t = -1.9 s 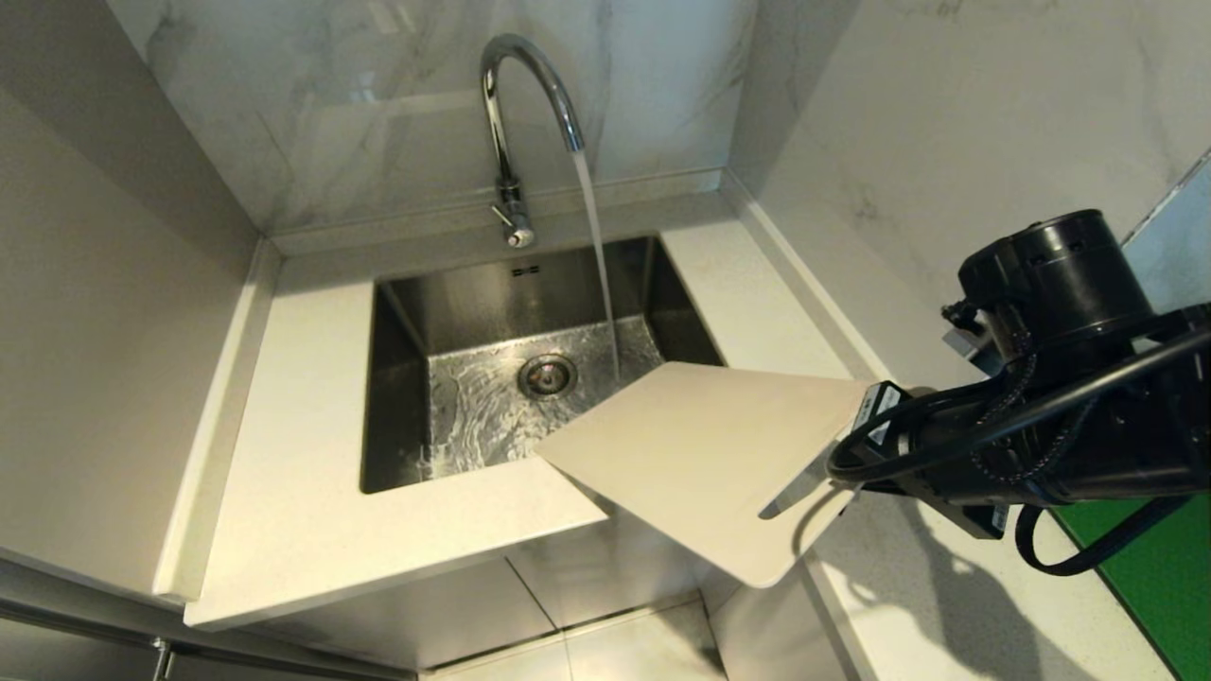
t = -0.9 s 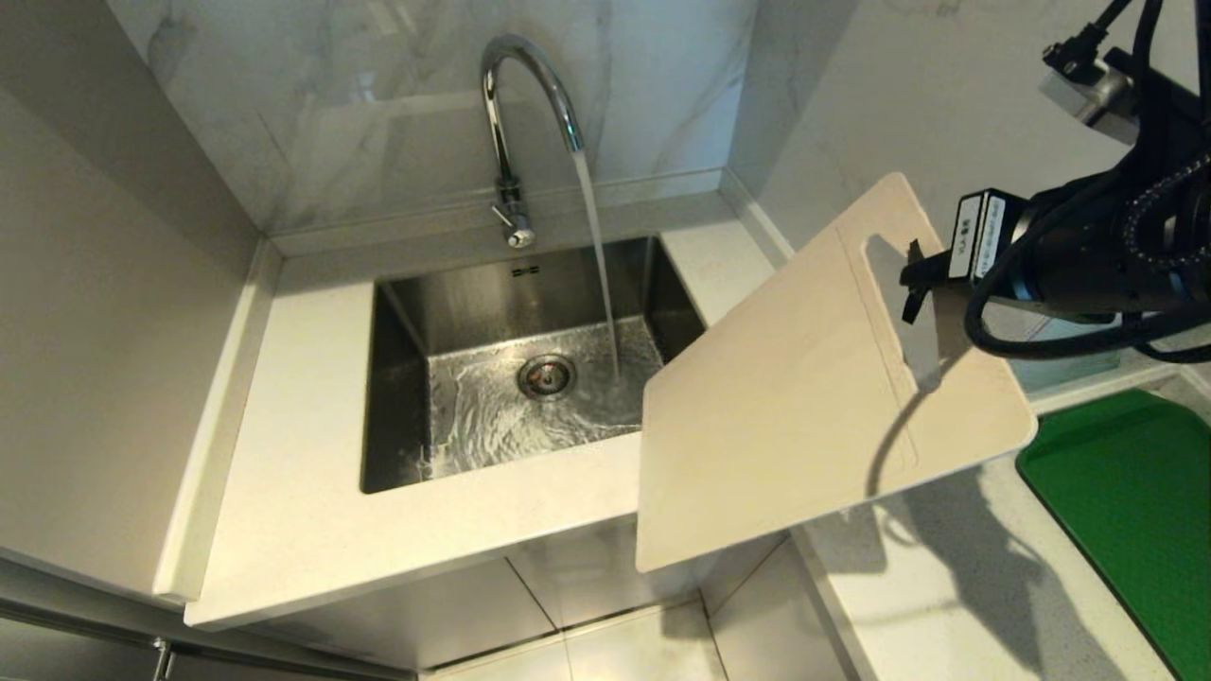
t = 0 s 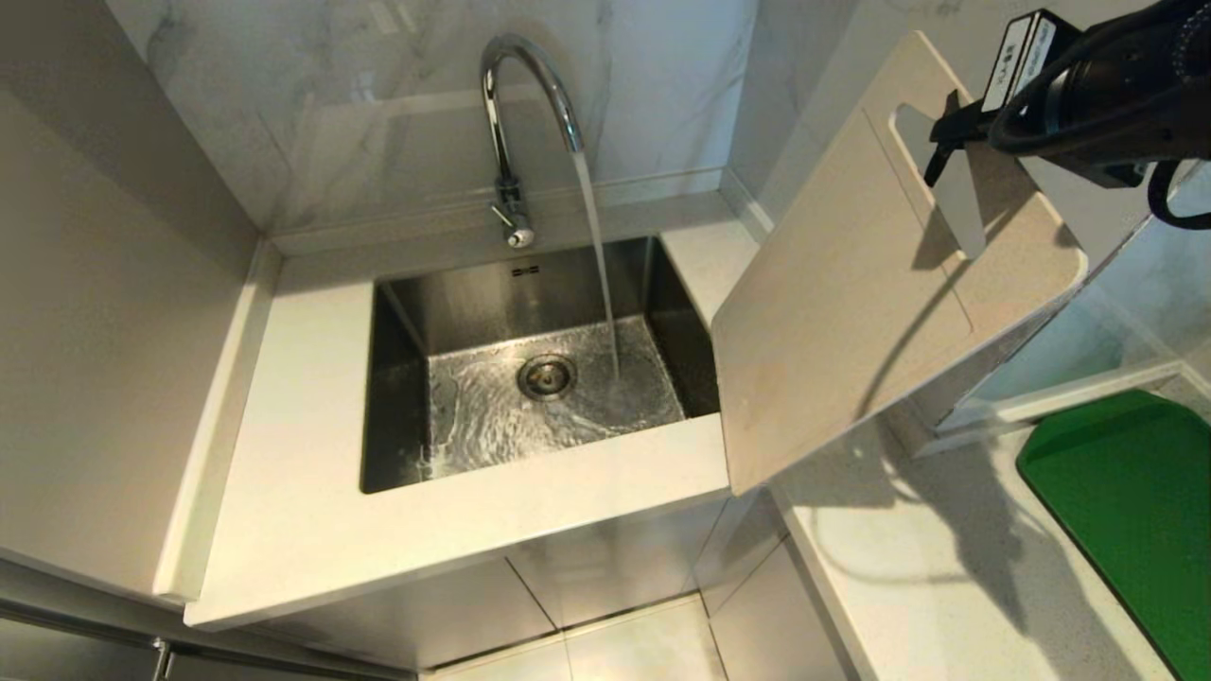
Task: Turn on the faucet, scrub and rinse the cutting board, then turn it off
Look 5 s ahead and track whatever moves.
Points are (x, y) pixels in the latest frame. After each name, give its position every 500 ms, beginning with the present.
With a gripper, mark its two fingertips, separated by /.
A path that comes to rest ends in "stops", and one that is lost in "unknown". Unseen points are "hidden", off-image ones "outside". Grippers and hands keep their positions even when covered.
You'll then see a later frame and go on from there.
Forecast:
beige cutting board: (872, 280) (867, 263) (860, 254) (863, 253) (862, 252) (857, 249) (852, 246) (785, 266) (678, 296) (643, 313) (626, 328)
robot's right gripper: (936, 131)/(943, 134) (928, 107)/(935, 111) (920, 102)/(926, 105) (922, 94)/(929, 98) (918, 101)/(925, 104) (923, 96)/(930, 100) (919, 89)/(925, 93) (870, 118)/(874, 123) (769, 163)/(773, 169) (719, 200)/(722, 206) (702, 213)/(705, 218)

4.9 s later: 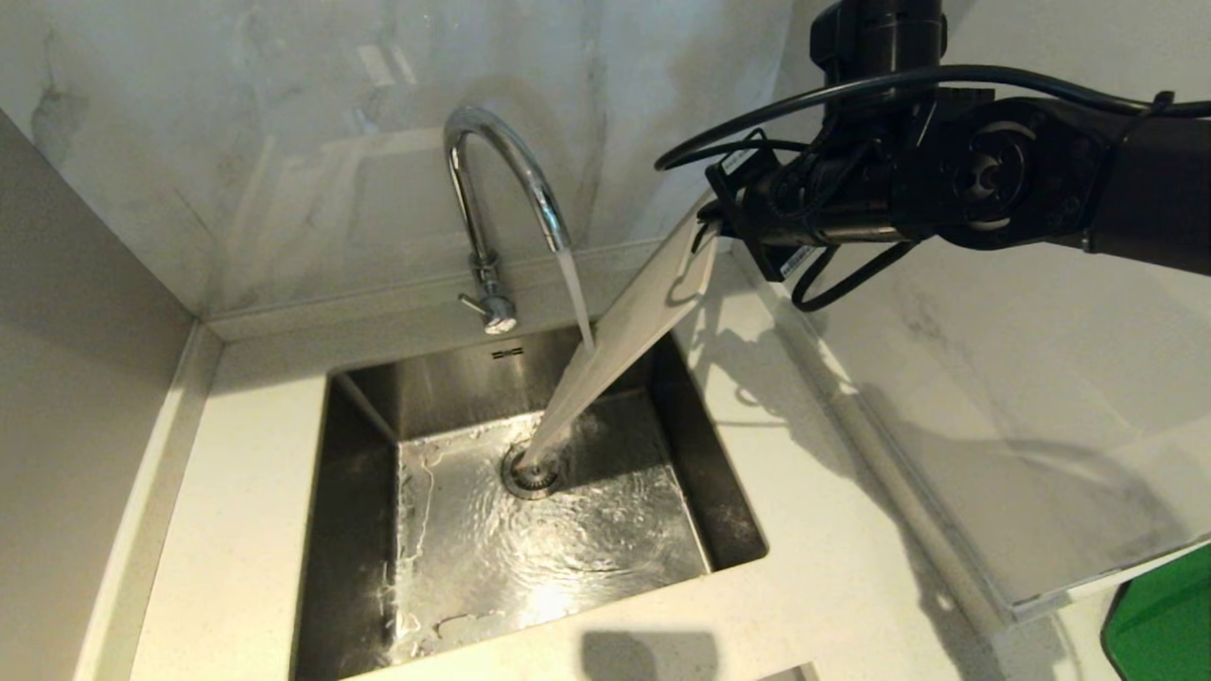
beige cutting board: (626, 329) (627, 324) (643, 302) (724, 296) (783, 288) (803, 299) (815, 319) (824, 333) (833, 346) (829, 336) (817, 312)
yellow and green sponge: hidden hidden hidden hidden hidden hidden hidden hidden (335, 320) (450, 331) (624, 356)
robot's left gripper: outside outside outside outside outside outside outside outside (224, 371)/(220, 371) (509, 374)/(508, 374) (641, 387)/(641, 387)
robot's right gripper: (704, 211)/(707, 216) (703, 211)/(706, 216) (723, 188)/(727, 194) (784, 171)/(790, 176) (857, 146)/(863, 152) (872, 137)/(878, 143) (915, 200)/(922, 206) (920, 208)/(927, 215) (916, 202)/(923, 209) (912, 167)/(918, 175) (904, 142)/(910, 150)

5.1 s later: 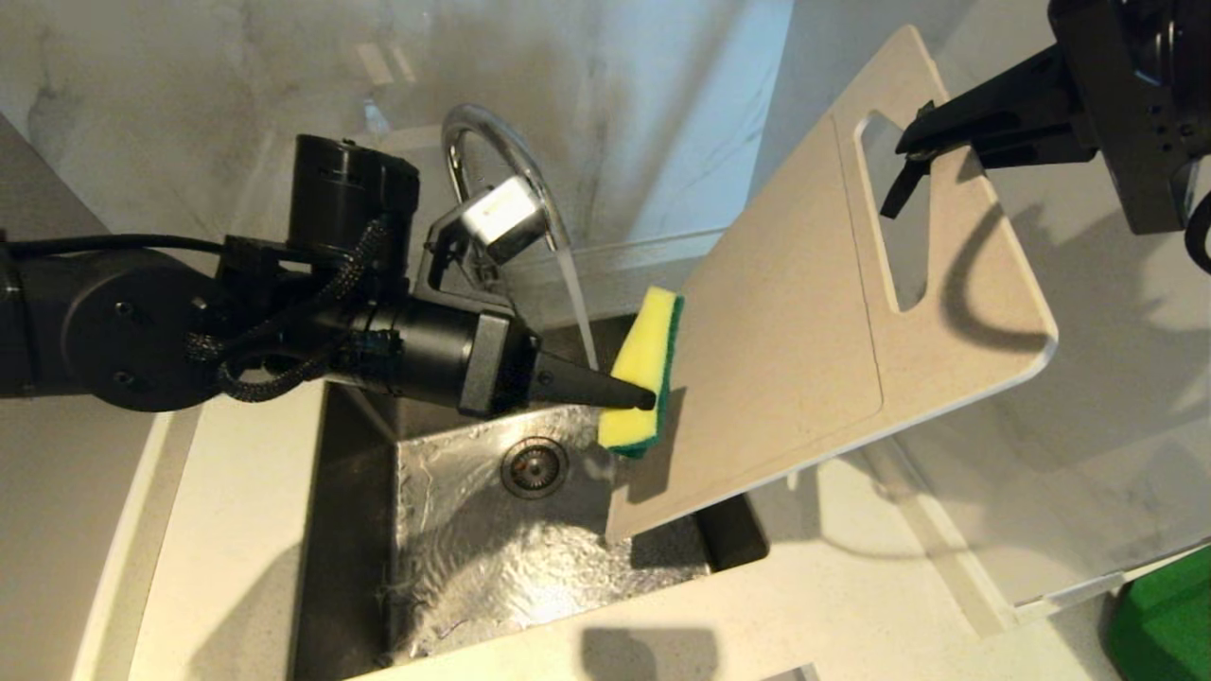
beige cutting board: (817, 308) (836, 304) (847, 300) (847, 298) (860, 309) (882, 326) (925, 359) (880, 352) (834, 346) (790, 350) (729, 343)
yellow and green sponge: (641, 373) (669, 427) (655, 483) (590, 531) (641, 435) (689, 368) (713, 413) (652, 415) (591, 417) (528, 348) (452, 228)
robot's left gripper: (657, 405)/(658, 405) (695, 452)/(696, 452) (678, 512)/(679, 512) (590, 563)/(591, 563) (604, 462)/(604, 462) (713, 382)/(714, 381) (725, 443)/(726, 442) (654, 501)/(655, 501) (592, 513)/(593, 513) (550, 386)/(551, 385) (472, 247)/(472, 246)
robot's right gripper: (905, 140)/(911, 148) (914, 124)/(919, 133) (922, 116)/(927, 125) (922, 116)/(927, 125) (940, 112)/(946, 122) (956, 130)/(961, 141) (952, 128)/(958, 140) (926, 111)/(932, 123) (887, 133)/(893, 143) (861, 159)/(867, 168) (782, 171)/(788, 179)

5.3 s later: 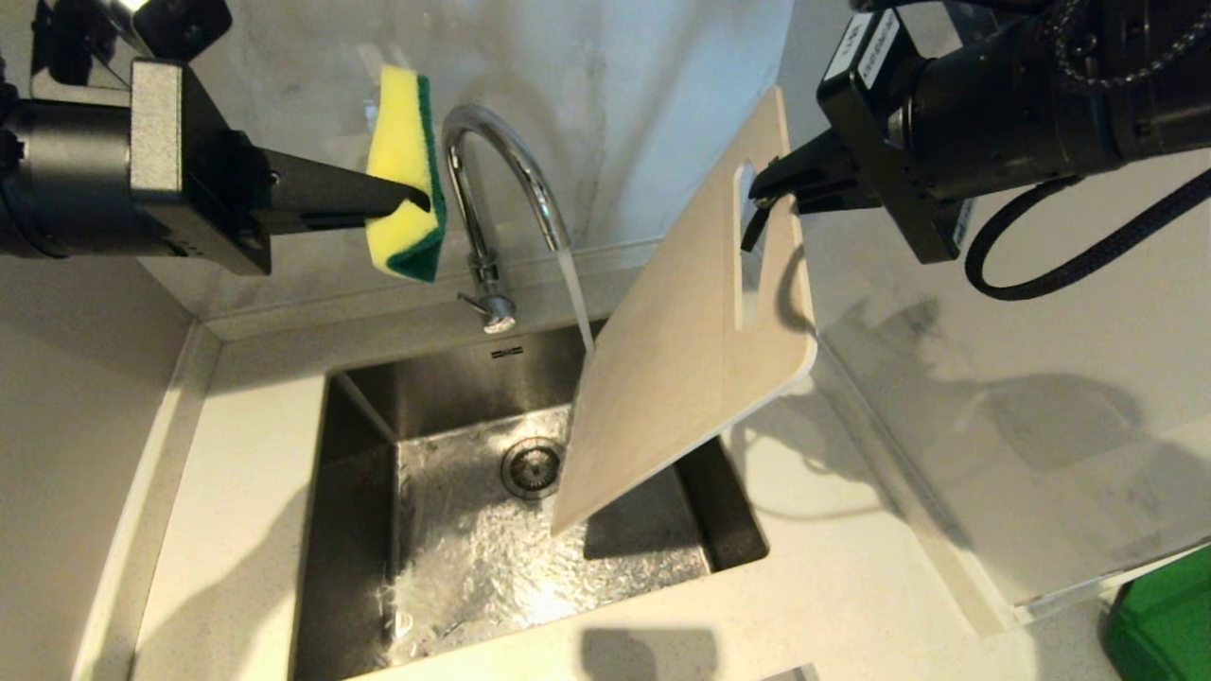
beige cutting board: (689, 329) (656, 322) (676, 312) (777, 299) (878, 285) (943, 347) (929, 430) (910, 528) (884, 552) (823, 601) (781, 634)
yellow and green sponge: (407, 178) (351, 123) (319, 94) (322, 101) (325, 108) (330, 110) (335, 112) (337, 114) (342, 117) (344, 125) (339, 134)
robot's left gripper: (434, 213)/(434, 211) (368, 128)/(367, 125) (351, 120)/(351, 117) (355, 134)/(354, 132) (358, 144)/(358, 141) (363, 150)/(363, 147) (369, 146)/(368, 144) (371, 149)/(371, 146) (375, 152)/(374, 150) (376, 158)/(376, 156) (375, 171)/(374, 169)
robot's right gripper: (756, 186)/(762, 193) (710, 185)/(715, 191) (691, 208)/(697, 213) (761, 173)/(767, 180) (952, 100)/(959, 109) (1066, 134)/(1072, 146) (1027, 260)/(1034, 269) (1024, 407)/(1032, 412) (1036, 481)/(1044, 484) (1015, 569)/(1023, 571) (1001, 643)/(1009, 643)

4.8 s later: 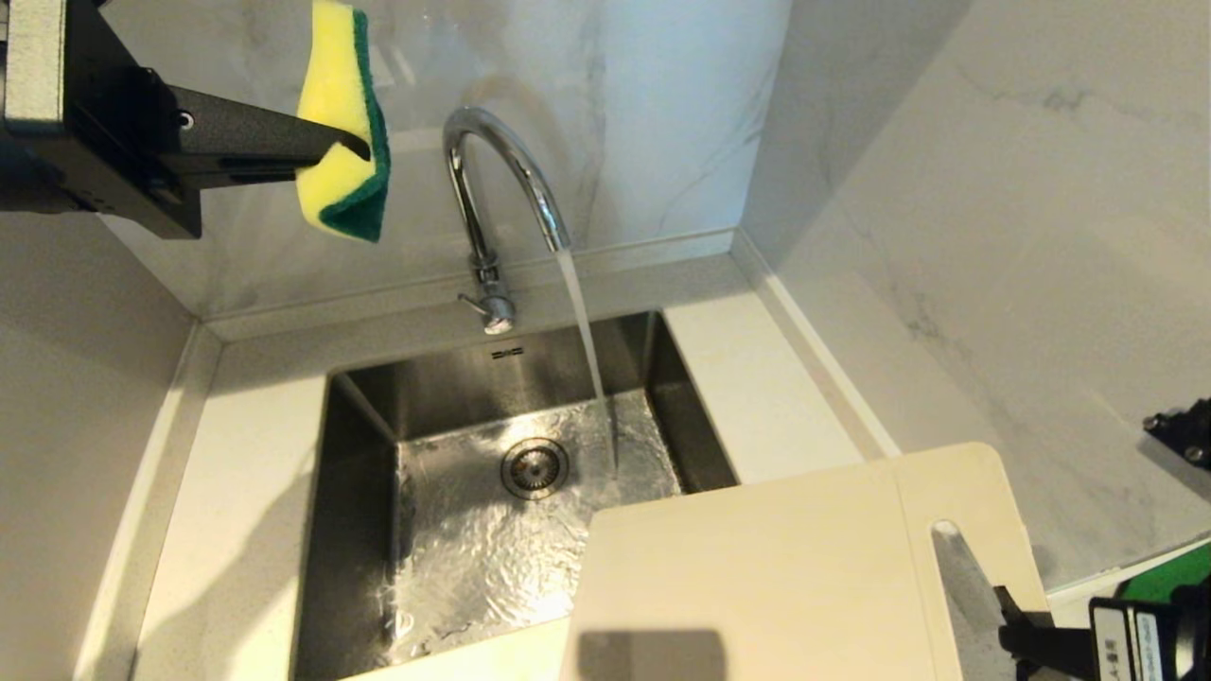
beige cutting board: (800, 628) (753, 642) (698, 639) (673, 595) (696, 583) (699, 588) (689, 574) (683, 564) stops
yellow and green sponge: (344, 129) (332, 143) (329, 163) (327, 174) (320, 227) (298, 250) (284, 273) (277, 279) (271, 274) (265, 268) (257, 262)
robot's left gripper: (376, 163)/(375, 161) (364, 181)/(364, 178) (361, 199)/(360, 197) (360, 210)/(359, 207) (349, 262)/(349, 260) (328, 292)/(327, 291) (315, 315)/(314, 313) (315, 321)/(314, 319) (326, 320)/(326, 318) (314, 312)/(313, 311) (276, 289)/(274, 287)
robot's right gripper: (1013, 619)/(1021, 619) (964, 643)/(973, 643) (899, 643)/(909, 643) (867, 574)/(877, 576) (896, 587)/(906, 590) (899, 604)/(908, 606) (874, 579)/(889, 582) (846, 568)/(912, 580) (804, 557)/(888, 567) (766, 472)/(862, 474) (789, 453)/(871, 451)

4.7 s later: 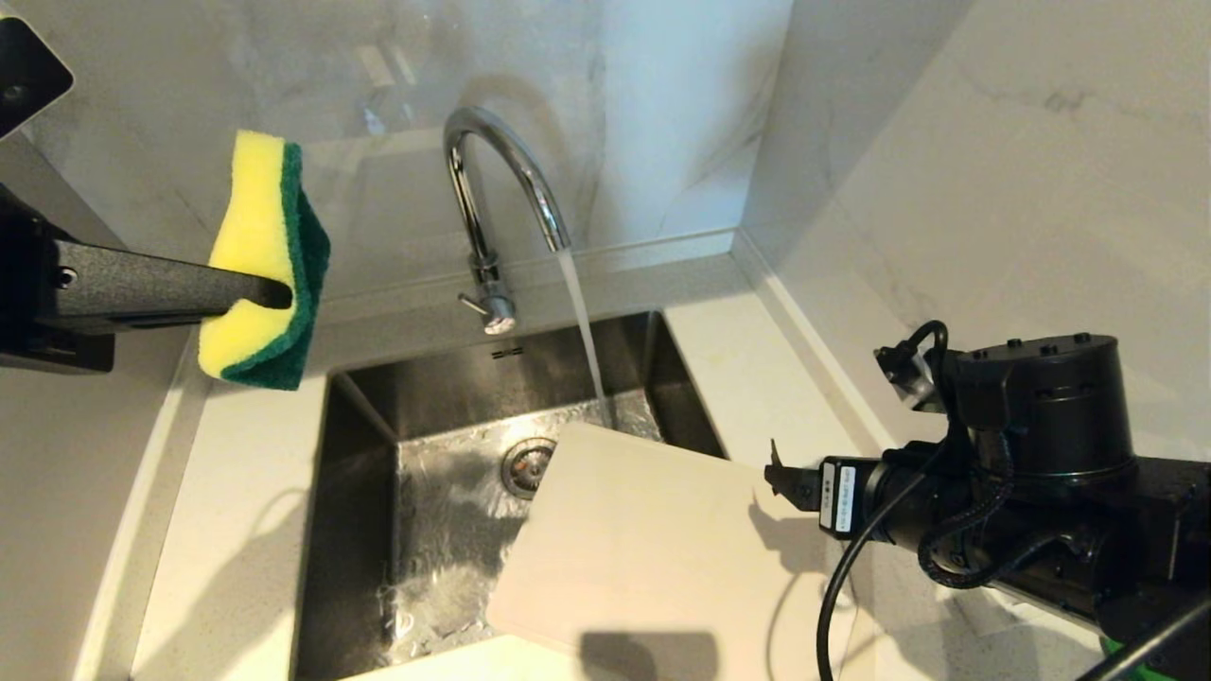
yellow and green sponge: (263, 267) (253, 259) (244, 251) (234, 244) (230, 237) (226, 231) (223, 223) (228, 217) (247, 211) (266, 192) (295, 208)
robot's left gripper: (299, 305)/(298, 304) (274, 286)/(272, 284) (270, 281)/(268, 279) (272, 284)/(271, 282) (267, 274)/(265, 273) (260, 271)/(258, 269) (260, 265)/(258, 264) (269, 269)/(267, 268) (283, 247)/(280, 246) (304, 246)/(302, 244) (334, 257)/(332, 255)
robot's right gripper: (770, 466)/(872, 467) (801, 455)/(861, 450) (859, 411)/(862, 410) (940, 441)/(944, 439) (1077, 538)/(1080, 535) (1122, 501)/(1125, 499) (1194, 525)/(1195, 522) outside outside outside outside

